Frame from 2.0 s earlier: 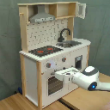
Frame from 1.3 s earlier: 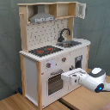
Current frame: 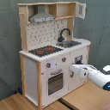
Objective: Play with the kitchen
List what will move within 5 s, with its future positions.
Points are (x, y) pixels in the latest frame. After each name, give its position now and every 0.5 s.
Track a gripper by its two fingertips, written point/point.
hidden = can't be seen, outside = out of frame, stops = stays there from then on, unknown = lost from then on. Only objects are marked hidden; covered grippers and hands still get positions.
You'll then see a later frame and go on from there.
gripper: (73, 64)/(80, 64) (73, 65)/(80, 66) (73, 67)/(80, 69) (73, 68)/(79, 72) (73, 70)/(78, 74) (73, 70)/(77, 75) (73, 70)/(76, 76) (72, 70)/(74, 77) (70, 70)/(72, 78) (69, 70)/(70, 78) (67, 68)/(67, 76)

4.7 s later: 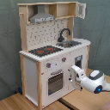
white oven door with window and grey handle: (56, 84) (56, 84) (56, 84) (56, 84) (56, 84) (56, 84) (56, 84) (58, 86) (59, 87) (60, 88) (61, 89)
gripper: (68, 70)/(69, 78) (66, 67)/(67, 76) (64, 68)/(64, 76) (60, 68)/(60, 76) (58, 68)/(59, 76) (59, 71)/(59, 71) (60, 71)/(60, 71) (62, 73)/(62, 73) (64, 74)/(64, 74) (65, 75)/(65, 75) (65, 77)/(65, 77)

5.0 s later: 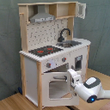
gripper: (65, 77)/(65, 77) (66, 76)/(66, 80) (67, 75)/(68, 83) (67, 72)/(68, 80) (66, 68)/(67, 76) (68, 64)/(69, 72) (68, 60)/(70, 68) (68, 56)/(71, 63) (68, 53)/(72, 61) (68, 53)/(72, 60) (67, 53)/(73, 61)

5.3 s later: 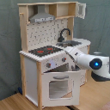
gripper: (67, 53)/(73, 60) (68, 52)/(75, 59) (69, 52)/(77, 58) (69, 55)/(78, 60) (69, 58)/(78, 62) (68, 59)/(78, 61) (67, 60)/(77, 61) (66, 63)/(75, 63) (65, 66)/(74, 65) (64, 68)/(73, 67) (64, 69)/(72, 68)

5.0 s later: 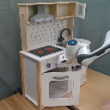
white oven door with window and grey handle: (61, 89) (61, 89) (61, 89) (61, 89) (61, 89) (62, 91) (62, 94) stops
gripper: (64, 69)/(72, 68) (68, 69)/(68, 69) (67, 71)/(67, 71) (66, 73)/(66, 73) (65, 77)/(65, 77) (65, 81)/(65, 81) (65, 84)/(65, 84) (64, 80)/(64, 80) (59, 77)/(68, 79) (59, 75)/(69, 78) (61, 73)/(70, 75)

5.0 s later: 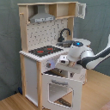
gripper: (61, 73)/(70, 75) (62, 71)/(72, 74) (64, 70)/(74, 73) (67, 67)/(76, 70) (69, 64)/(78, 67) (70, 60)/(80, 63) (72, 56)/(82, 59) (74, 53)/(84, 56) (73, 52)/(83, 54) (70, 51)/(80, 53) (68, 52)/(77, 54)

